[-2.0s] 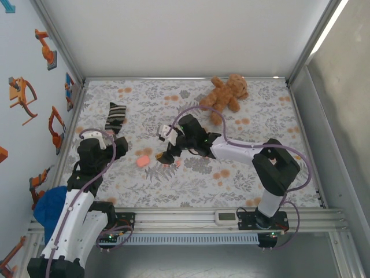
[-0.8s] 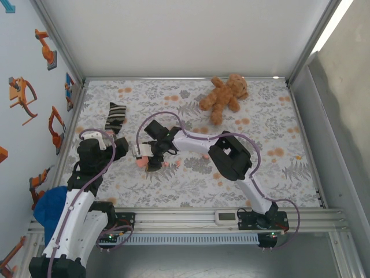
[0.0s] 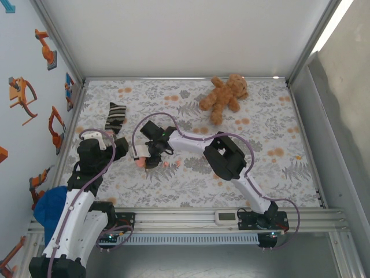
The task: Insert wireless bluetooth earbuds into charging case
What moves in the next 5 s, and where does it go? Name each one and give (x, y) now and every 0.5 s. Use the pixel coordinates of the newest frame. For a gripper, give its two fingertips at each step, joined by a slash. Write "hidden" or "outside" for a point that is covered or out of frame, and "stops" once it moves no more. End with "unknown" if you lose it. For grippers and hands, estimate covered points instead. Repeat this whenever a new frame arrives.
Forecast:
pink earbud charging case: (141, 161) (146, 162) (160, 148) (175, 139) (179, 139) (180, 139) (180, 139) (180, 139) (180, 139) (174, 137) (167, 136)
robot's left gripper: (103, 147)/(122, 141) (106, 146)/(124, 139) (120, 143)/(135, 138) (147, 144)/(156, 143) (161, 143)/(168, 142) (175, 142)/(181, 142) (180, 142)/(183, 142) (181, 142)/(183, 142) (181, 142)/(182, 142) (177, 137)/(179, 138) (166, 137)/(167, 139)
robot's right gripper: (144, 165)/(142, 156) (149, 165)/(148, 156) (164, 149)/(165, 140) (178, 144)/(182, 135) (180, 143)/(184, 135) (180, 144)/(184, 135) (181, 144)/(185, 135) (181, 144)/(185, 135) (180, 147)/(187, 133) (182, 148)/(194, 126) (190, 142)/(204, 122)

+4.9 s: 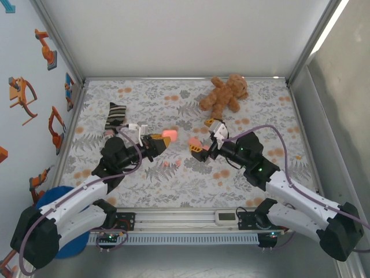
pink earbud charging case: (169, 136) (158, 136) (159, 140) (158, 140) (158, 140) (156, 140) (156, 139) stops
robot's left gripper: (168, 137)/(170, 139) (157, 137)/(159, 141) (158, 140)/(160, 144) (156, 140)/(158, 145) stops
robot's right gripper: (190, 143)/(204, 123) (187, 146)/(196, 125) (178, 146)/(181, 123) (174, 146)/(177, 123) (168, 144)/(171, 120) (163, 140)/(167, 119) (162, 138)/(166, 118) (162, 136)/(166, 116) (161, 132)/(167, 112) (163, 128)/(170, 106) (176, 129)/(190, 106)

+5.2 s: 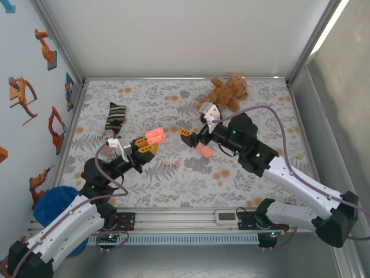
pink earbud charging case: (155, 136) (153, 137) (151, 139) (149, 140) stops
robot's left gripper: (154, 140)/(156, 143) (151, 142)/(153, 145) (149, 142)/(152, 146) (149, 143)/(151, 146) stops
robot's right gripper: (180, 126)/(196, 107) (185, 131)/(204, 117) (180, 140)/(197, 130) (174, 147)/(185, 142) (168, 155)/(175, 153) (162, 160)/(168, 158) (160, 162)/(166, 160) (161, 163)/(166, 161) stops

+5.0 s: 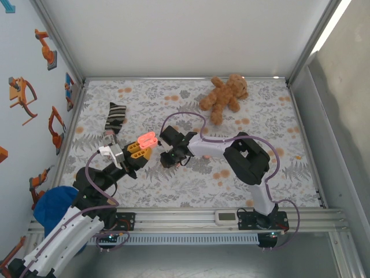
pink earbud charging case: (147, 140) (147, 140) (149, 140) (154, 138) (160, 137) stops
small pink earbud: hidden hidden hidden hidden (176, 126) (164, 132) (159, 136) (157, 137) (157, 138) hidden hidden
robot's left gripper: (146, 144)/(149, 148) (146, 144)/(148, 148) (147, 144)/(149, 147) (154, 141)/(156, 144) (161, 140)/(163, 143) stops
robot's right gripper: (163, 163)/(165, 162) (164, 159)/(166, 158) (171, 143)/(174, 142) (181, 131)/(184, 128) (181, 123)/(183, 120) (165, 129)/(167, 126) (160, 133)/(162, 130) (158, 133)/(160, 130) (158, 136)/(161, 132) (155, 137)/(161, 128) (160, 132)/(173, 116)

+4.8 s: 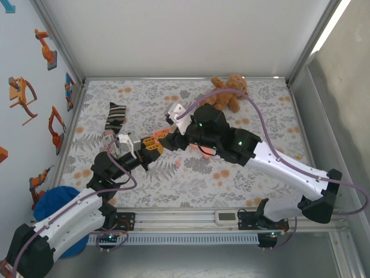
pink earbud charging case: (161, 136) (157, 136) (152, 138) stops
small pink earbud: hidden (155, 139) (150, 141) stops
robot's left gripper: (161, 140)/(163, 143) (156, 139)/(158, 143) (150, 141)/(153, 144) stops
robot's right gripper: (157, 133)/(167, 119) (170, 131)/(186, 116) (176, 141)/(193, 132) (172, 154)/(188, 147) (173, 162)/(189, 155) (170, 163)/(186, 155) (172, 166)/(187, 156) (175, 165)/(190, 155) (179, 165)/(194, 155) (182, 165)/(197, 156) (177, 159)/(191, 152)

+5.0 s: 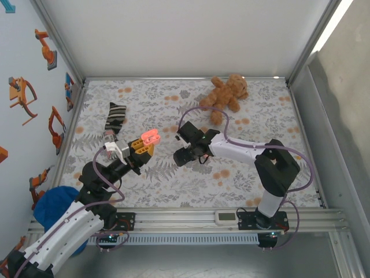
pink earbud charging case: (150, 137) (150, 137) (150, 137) (151, 137) (151, 137) (151, 137) (150, 137) (151, 137) (152, 137) (154, 135) (157, 134)
small pink earbud: (148, 141) (148, 141) (148, 141) (148, 141) (149, 141) (149, 141) (148, 141) (149, 141) (150, 140) (152, 138) (155, 137)
robot's left gripper: (149, 141)/(152, 144) (149, 141)/(152, 144) (149, 141)/(152, 144) (149, 141)/(152, 144) (150, 141)/(152, 144) (150, 141)/(152, 144) (149, 141)/(152, 144) (150, 141)/(152, 144) (151, 140)/(154, 143) (154, 138)/(156, 142) (156, 137)/(159, 140)
robot's right gripper: (177, 159)/(191, 152) (174, 159)/(184, 153) (173, 159)/(182, 154) (173, 161)/(181, 157) (174, 162)/(179, 159) (175, 161)/(179, 159) (175, 162)/(180, 159) (179, 158)/(183, 155) (181, 144)/(186, 141) (183, 133)/(188, 130) (179, 121)/(183, 118)

